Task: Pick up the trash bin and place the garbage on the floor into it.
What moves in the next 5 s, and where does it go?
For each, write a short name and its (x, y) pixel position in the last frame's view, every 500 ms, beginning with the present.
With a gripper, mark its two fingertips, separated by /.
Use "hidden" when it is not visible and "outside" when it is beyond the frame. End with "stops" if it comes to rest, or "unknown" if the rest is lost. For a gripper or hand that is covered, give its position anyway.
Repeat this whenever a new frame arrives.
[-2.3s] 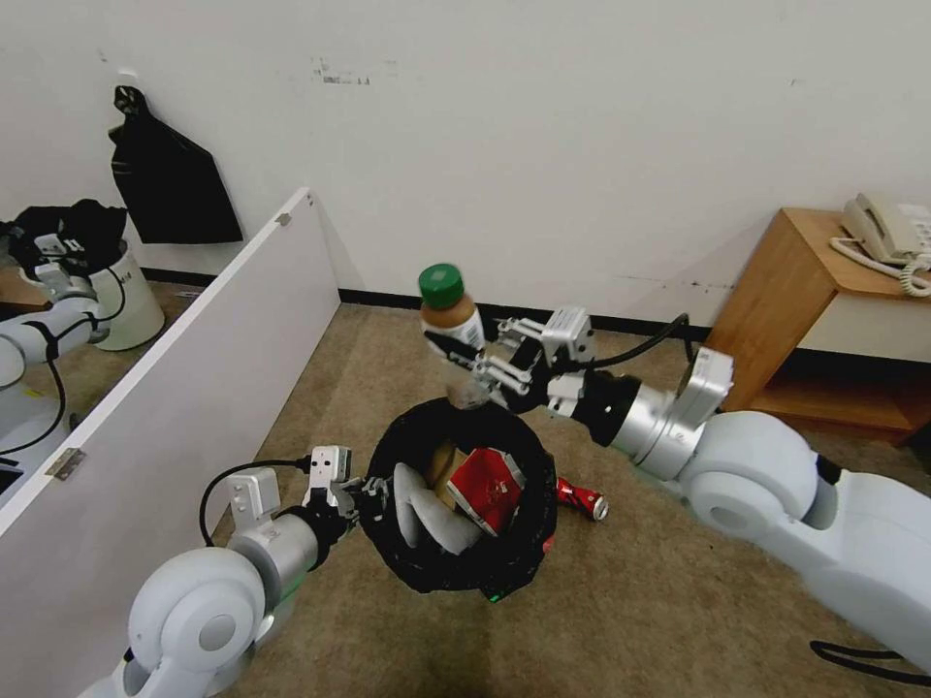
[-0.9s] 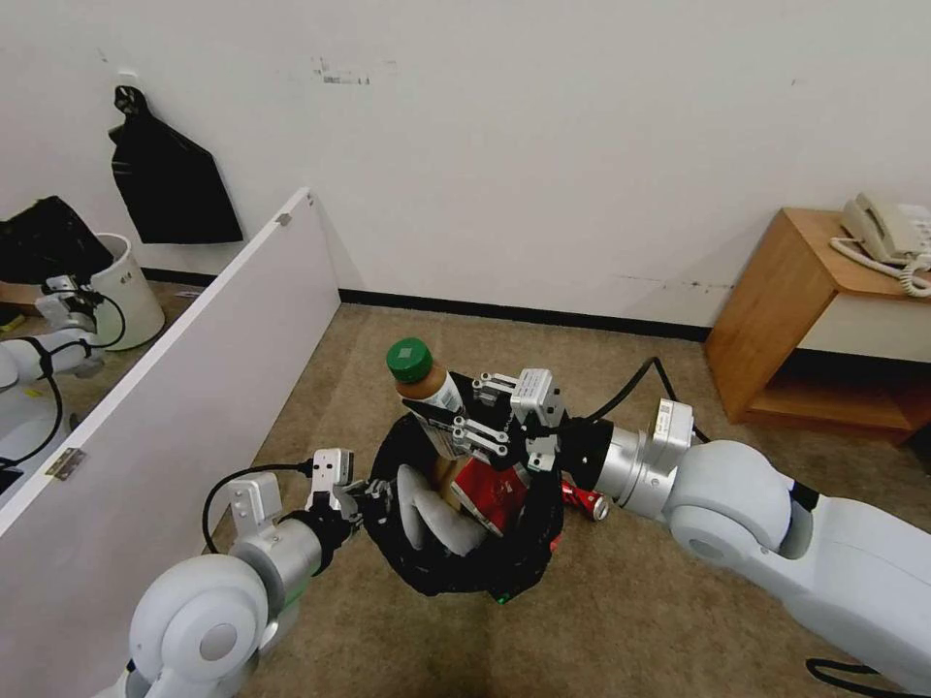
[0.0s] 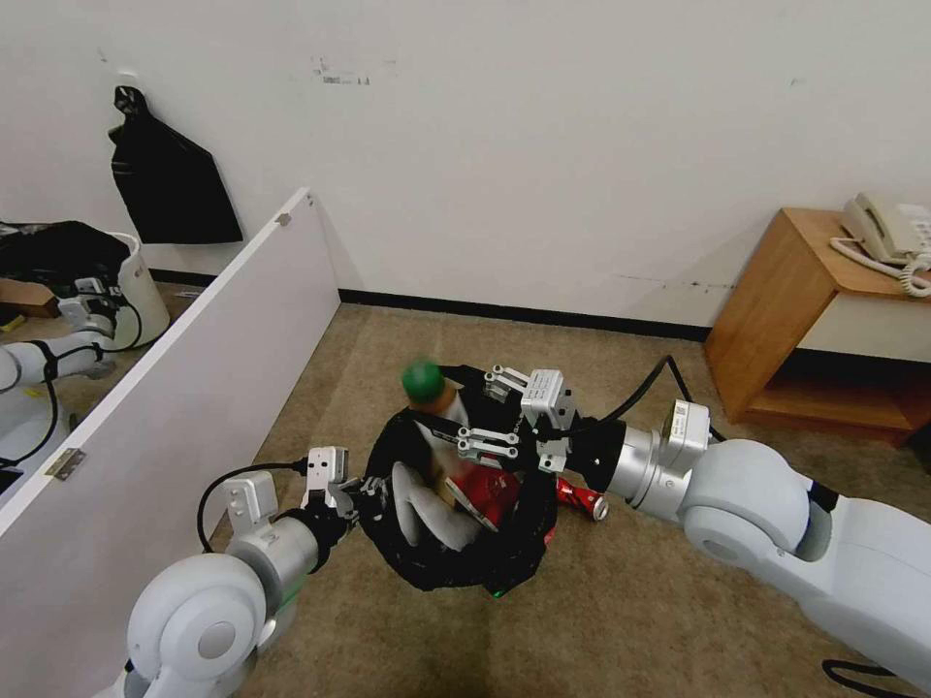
trash bin with black liner: (458, 496) (458, 492) (443, 492) (425, 492) (403, 488) (380, 483) (357, 478) (348, 474) (352, 469) (357, 465) (357, 462)
bottle with green cap: (441, 417) (452, 490) (439, 506) (420, 507) (400, 504) (377, 499) (355, 494) (346, 490) (351, 485) (355, 481) (356, 478)
robot's left gripper: (396, 470)/(396, 470) (395, 468)/(396, 468) (393, 469)/(393, 469) (371, 472)/(372, 472) (323, 469)/(323, 469) (284, 466)/(284, 466) (275, 464)/(276, 463) (283, 462)/(283, 462) (292, 456)/(292, 456) stops
robot's right gripper: (441, 372)/(417, 416) (437, 376)/(413, 422) (435, 377)/(411, 424) (478, 339)/(443, 400) (517, 334)/(469, 397) (532, 374)/(482, 423) (535, 408)/(487, 451) (536, 417)/(495, 455) (550, 437)/(511, 465) (562, 460)/(523, 480) (540, 475)/(502, 492)

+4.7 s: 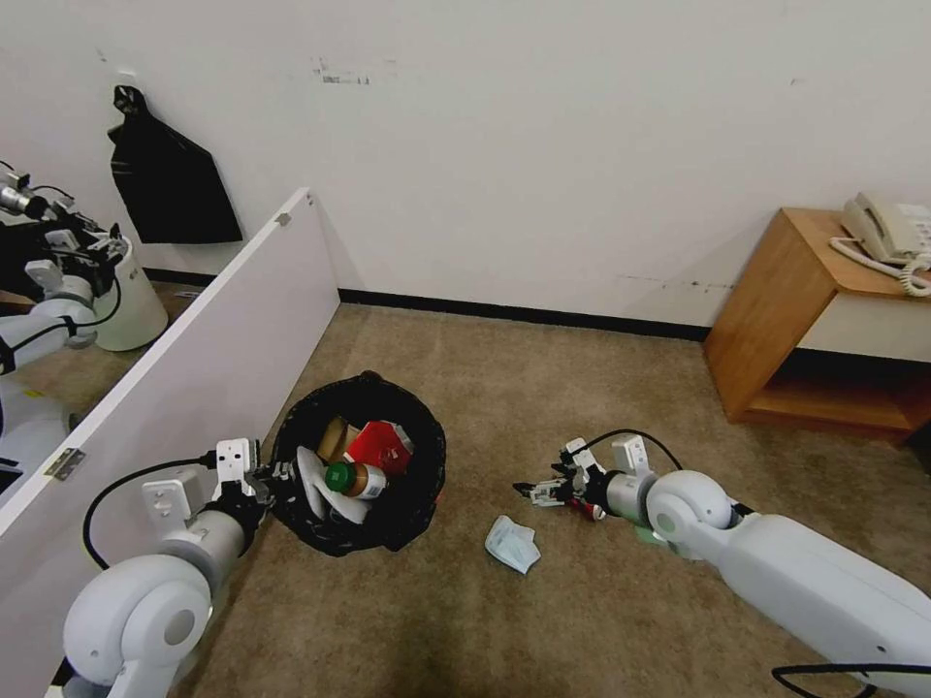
light blue face mask: (512, 545) (512, 545) (512, 545) (512, 545) (512, 545) (512, 545) (508, 548) (500, 552) stops
robot's right gripper: (558, 464)/(519, 483) (533, 492)/(495, 510) (544, 514)/(506, 531) (548, 514)/(510, 530) (548, 521)/(511, 537) (551, 523)/(515, 540) (541, 525)/(506, 543) (523, 531)/(488, 550) (508, 545)/(483, 557) (494, 553)/(491, 554) (492, 543)/(492, 543)

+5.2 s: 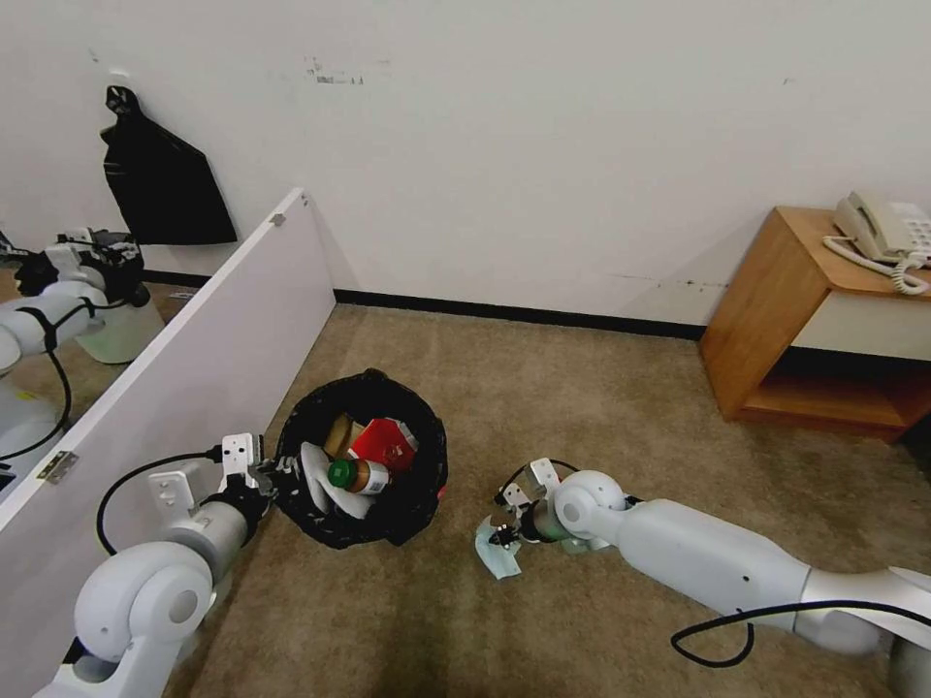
trash bin with black liner: (361, 459) (364, 462) (367, 468) (370, 474) (380, 480) (388, 487) (395, 497) (401, 507) (409, 512) (407, 506) (410, 503)
bottle with green cap: (359, 476) (362, 478) (364, 484) (366, 490) (376, 494) (384, 501) (389, 508) (395, 517) (403, 520) stops
light blue face mask: (498, 548) (498, 529) (519, 478) (540, 428) (530, 366) (498, 330) (443, 330) (405, 359) (410, 401) (412, 423) (412, 436)
robot's left gripper: (301, 447)/(301, 447) (306, 449)/(306, 449) (311, 453)/(311, 453) (311, 454)/(311, 454) (324, 455)/(324, 455) (337, 461)/(338, 461) (341, 465)/(341, 465) (349, 475)/(350, 475) stops
robot's right gripper: (493, 538)/(493, 538) (494, 519)/(493, 519) (527, 459)/(527, 459) (545, 418)/(545, 418) (527, 348)/(526, 348) (493, 314)/(492, 315) (442, 313)/(442, 313) (398, 352)/(398, 352) (409, 393)/(409, 394) (410, 414)/(410, 415) (409, 423)/(409, 424)

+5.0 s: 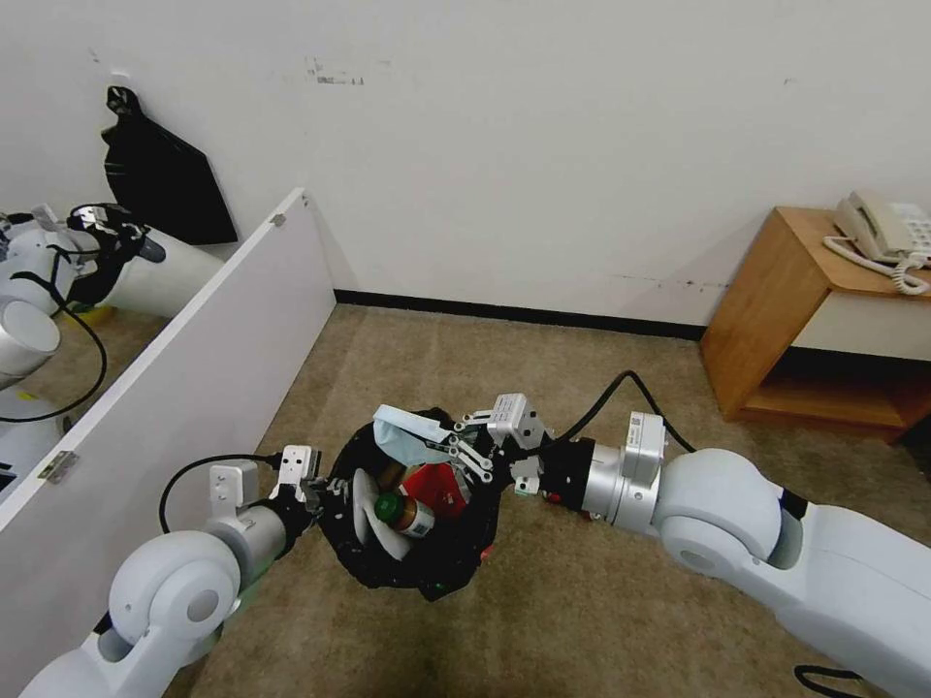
trash bin with black liner: (410, 503) (412, 500) (413, 501) (415, 503) (411, 504) (404, 498) (396, 493) stops
bottle with green cap: (404, 515) (406, 513) (407, 514) (408, 517) (406, 517) (398, 512) (390, 506) stops
light blue face mask: (412, 436) (397, 468) (430, 495) (450, 513) (447, 512) (438, 504) (429, 496) stops
crushed red soda can: (573, 497) hidden hidden hidden hidden hidden (573, 497) (573, 497) (573, 497) (577, 515) (587, 558)
robot's right gripper: (409, 423)/(409, 424) (416, 416)/(397, 453) (423, 409)/(393, 471) (436, 412)/(407, 472) (443, 403)/(415, 456) (483, 376)/(452, 422) (542, 357)/(503, 393) (567, 364)/(522, 399) (579, 372)/(534, 403) stops

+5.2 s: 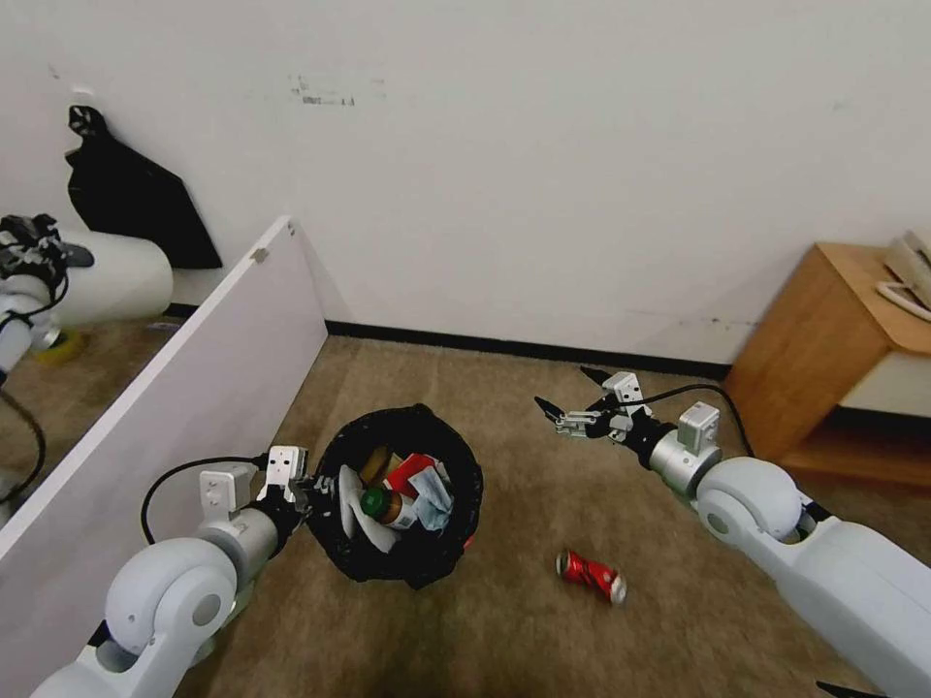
crushed red soda can: (591, 576) (607, 641) stops
robot's right gripper: (584, 369)/(538, 399) (585, 368)/(539, 397) (590, 377)/(544, 407) (609, 405)/(567, 439) (609, 433)/(572, 468) (625, 475)/(588, 506) (635, 498)/(600, 529) (644, 522)/(608, 553) (649, 547)/(611, 577) (649, 568)/(610, 596) (641, 585)/(603, 613)

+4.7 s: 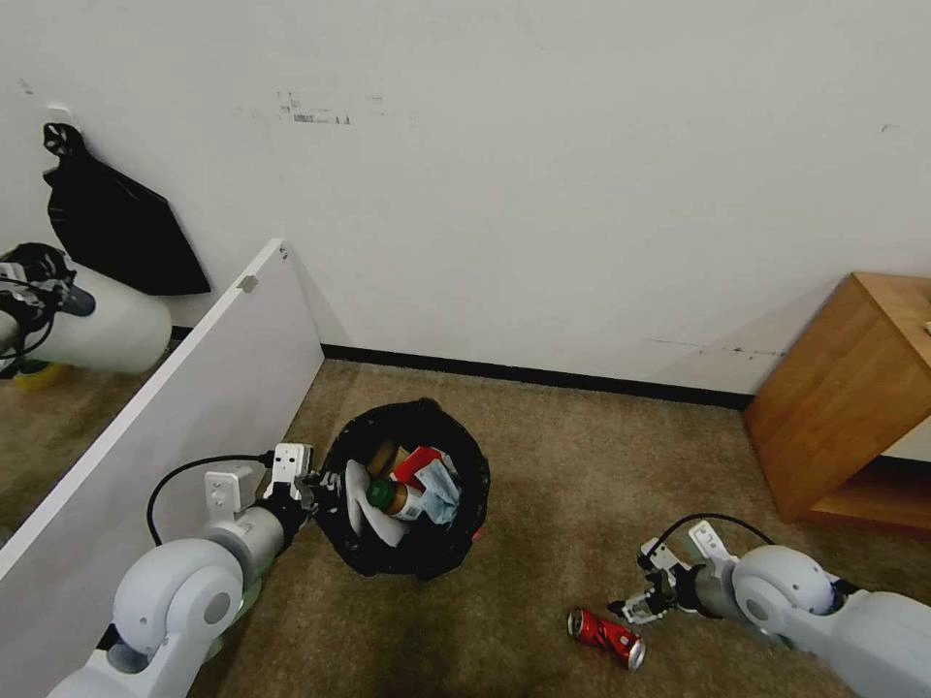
crushed red soda can: (605, 638) (605, 638) (606, 638) (608, 637) (607, 637) (606, 637) (607, 627) (611, 611) (615, 595) (613, 547) (605, 470)
robot's right gripper: (649, 577)/(610, 605) (631, 590)/(592, 617) (630, 605)/(592, 635) (627, 611)/(590, 640) (604, 604)/(568, 630) (594, 619)/(575, 632) (589, 619)/(572, 630) (599, 603)/(582, 614) (598, 578)/(580, 588) (593, 524)/(575, 534) (586, 449)/(566, 459)

